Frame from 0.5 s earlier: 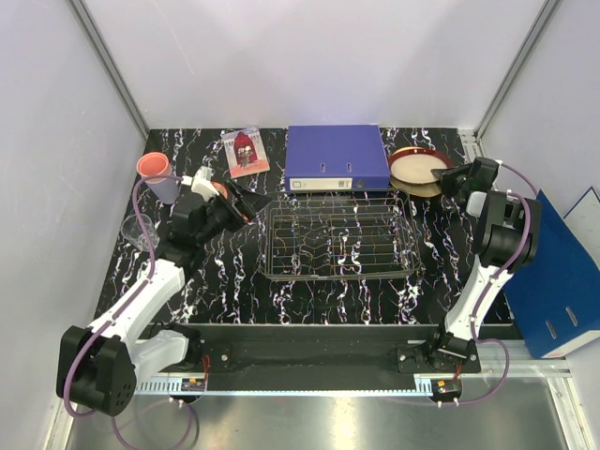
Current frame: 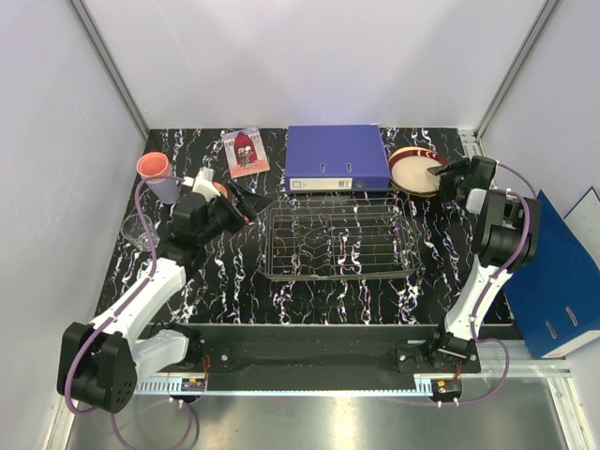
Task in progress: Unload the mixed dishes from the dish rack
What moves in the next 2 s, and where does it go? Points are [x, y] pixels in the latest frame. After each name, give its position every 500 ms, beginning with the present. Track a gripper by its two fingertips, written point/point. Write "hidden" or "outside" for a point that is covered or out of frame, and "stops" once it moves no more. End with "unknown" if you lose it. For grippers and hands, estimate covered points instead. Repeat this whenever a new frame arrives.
robot's left gripper: [256, 213]/[272, 200] [258, 219]/[275, 204] [260, 220]/[277, 205] [259, 213]/[278, 199] [244, 203]/[273, 197]
robot's right gripper: [429, 170]/[434, 186] [436, 165]/[442, 185] [441, 161]/[448, 182] [391, 129]/[398, 144] [316, 145]/[338, 141]

